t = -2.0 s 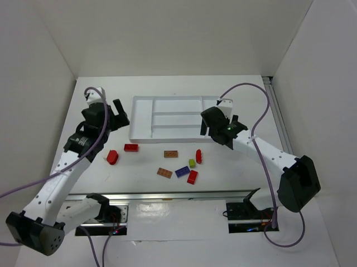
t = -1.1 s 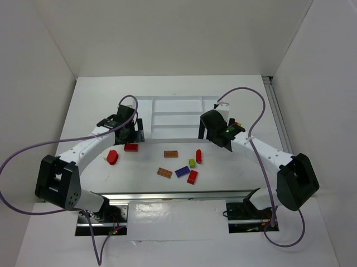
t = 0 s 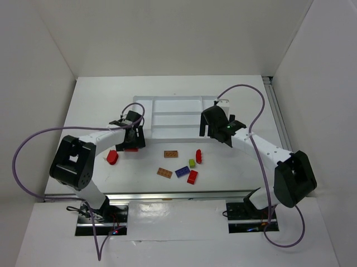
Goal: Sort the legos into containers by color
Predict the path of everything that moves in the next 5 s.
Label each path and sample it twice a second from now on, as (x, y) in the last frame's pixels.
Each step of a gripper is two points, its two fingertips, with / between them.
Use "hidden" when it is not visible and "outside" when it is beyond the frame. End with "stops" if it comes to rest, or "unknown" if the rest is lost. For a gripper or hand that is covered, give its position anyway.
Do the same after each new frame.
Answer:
red rectangular brick: (131, 147) (130, 140) hidden (143, 112) (142, 125) stops
cream brick: (107, 156) (107, 156) hidden hidden (107, 156) (107, 156) (107, 156) (107, 156) (107, 156) (107, 156) (111, 149)
left gripper: (130, 149)/(142, 146) (127, 142)/(139, 139) (133, 126)/(144, 123) (139, 112)/(151, 108) (123, 118)/(146, 108) (105, 155)/(125, 140) (101, 163)/(113, 144) (100, 160)/(111, 143) (104, 160)/(113, 145) (105, 160)/(112, 149) (108, 154)/(115, 144)
right gripper: (201, 136)/(214, 138) (204, 134)/(216, 137) (208, 132)/(220, 135) (210, 130)/(222, 133) (209, 131)/(221, 134) (207, 133)/(219, 135) (206, 134)/(218, 136) (206, 135)/(218, 136) (205, 136)/(217, 137) stops

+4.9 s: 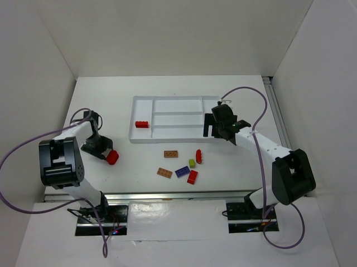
red rounded brick with flower print: (112, 157) (135, 123) (142, 120) (145, 118) (149, 116) (153, 116) (158, 117) (151, 108) (146, 110) stops
cream brick: (108, 154) (132, 118) (139, 115) (142, 113) (146, 112) (139, 109) (129, 106) (122, 109) (121, 113) (134, 111) (151, 107)
left gripper: (105, 159)/(112, 149) (127, 121)/(137, 114) (134, 118)/(145, 111) (138, 116)/(149, 110) (141, 115)/(153, 108) (134, 113)/(146, 106) (125, 111)/(136, 103) (117, 114)/(128, 106) (117, 117)/(128, 110) (129, 114)/(141, 108) (146, 109)/(158, 105)
right gripper: (205, 136)/(217, 137) (190, 125)/(204, 128) (175, 120)/(188, 123) (164, 119)/(174, 122) (153, 117)/(161, 121) (155, 118)/(163, 122) (160, 118)/(166, 122) (151, 109)/(157, 112) (144, 106)/(155, 108) (162, 113)/(174, 116) (190, 123)/(202, 127)

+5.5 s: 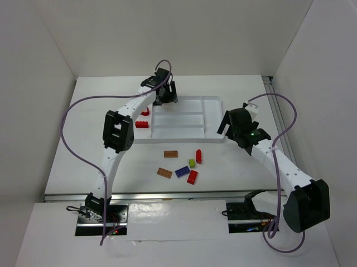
small red square brick: hidden hidden hidden hidden (237, 116) (228, 115) (218, 119) (208, 122) (209, 122) (209, 124) (195, 117)
larger lime green brick: hidden hidden (236, 129) hidden hidden hidden hidden (214, 121) (215, 121) (214, 123) (218, 123)
left gripper: (163, 103)/(176, 101) (161, 111)/(176, 109) (161, 119)/(175, 119) (166, 117)/(180, 118) (172, 111)/(186, 113) (182, 113)/(195, 114) (191, 118)/(203, 117) (200, 122)/(211, 121) (204, 124)/(210, 121) (204, 127)/(208, 123) (191, 120)/(195, 115)
right gripper: (219, 133)/(230, 139) (223, 130)/(236, 137) (228, 127)/(244, 135) (232, 124)/(244, 131) (235, 120)/(244, 126) (228, 120)/(236, 126) (219, 123)/(227, 129) (211, 126)/(218, 133) (211, 127)/(218, 134) (210, 129)/(216, 136) (215, 128)/(220, 135)

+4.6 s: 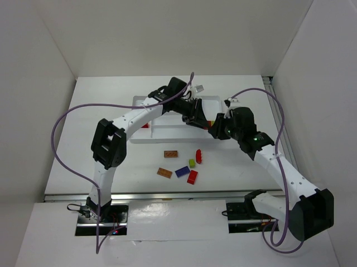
small red square brick: (208, 125) (184, 115) (138, 110) (144, 117) stops
larger lime green brick: (213, 124) (219, 122) (220, 123) (218, 122) (206, 119) (195, 118) (195, 121) (196, 121) hidden hidden hidden
red oval brick: (199, 156) (199, 156) (199, 156) (199, 156) (199, 156) (199, 156) (199, 156) (199, 156) (193, 149) (162, 128) (142, 132)
left gripper: (204, 128)/(208, 124) (180, 118)/(184, 113) (132, 112)/(141, 108) (131, 115)/(148, 109) (138, 105)/(154, 102) (142, 107)/(157, 104) (145, 107)/(160, 104) (148, 106)/(163, 104) (147, 105)/(161, 103) (118, 106)/(133, 101) (103, 107)/(117, 100)
right gripper: (209, 130)/(216, 137) (216, 128)/(221, 135) (217, 128)/(222, 135) (215, 127)/(220, 134) (203, 124)/(209, 128) (193, 123)/(201, 125) (195, 132)/(206, 133) (195, 154)/(204, 154) (190, 152)/(197, 153) (160, 131)/(167, 132) (142, 126)/(152, 126)

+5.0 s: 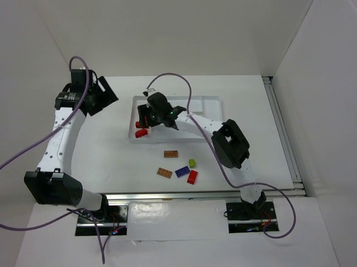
small lime green brick: (192, 163) (192, 163) (192, 163) (193, 162) hidden hidden (180, 119) (180, 119) (180, 119) (180, 119) hidden
left gripper: (103, 107)/(117, 100) (120, 110)/(135, 105) (131, 114)/(146, 110) (132, 115)/(147, 111) (132, 113)/(147, 110) (132, 113)/(147, 110) (133, 113)/(148, 110) (135, 113)/(151, 111) (135, 114)/(151, 111) (131, 116)/(146, 112) (109, 141)/(125, 131)
right gripper: (141, 126)/(152, 126) (174, 146)/(185, 145) (189, 162)/(199, 162) (191, 163)/(198, 162) (192, 135)/(198, 135) (187, 120)/(195, 121) (189, 137)/(200, 137) (187, 177)/(198, 176) (184, 177)/(194, 176) (174, 158)/(183, 157) (148, 124)/(157, 123)

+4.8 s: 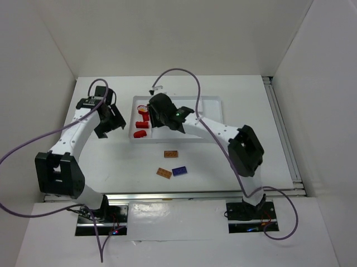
brown flat brick: (171, 154) (171, 154) (171, 154) (171, 154) (170, 154) (170, 153) (172, 152) (181, 125) (176, 129) (172, 132) (168, 133)
left gripper: (107, 136)/(124, 126) (112, 149)/(127, 139) (133, 145)/(148, 141) (160, 150)/(173, 154) (164, 150)/(178, 158) (165, 151)/(177, 159) (168, 151)/(175, 156) (177, 128)/(184, 129) (171, 130)/(180, 132) (164, 129)/(180, 132) (155, 118)/(171, 121)
right gripper: (152, 126)/(160, 126) (141, 119)/(151, 118) (176, 124)/(187, 125) (207, 149)/(218, 151) (211, 157)/(222, 159) (210, 158)/(221, 160) (209, 159)/(220, 161) (209, 159)/(220, 161) (209, 159)/(220, 161) (202, 160)/(213, 165) (173, 165)/(184, 179)

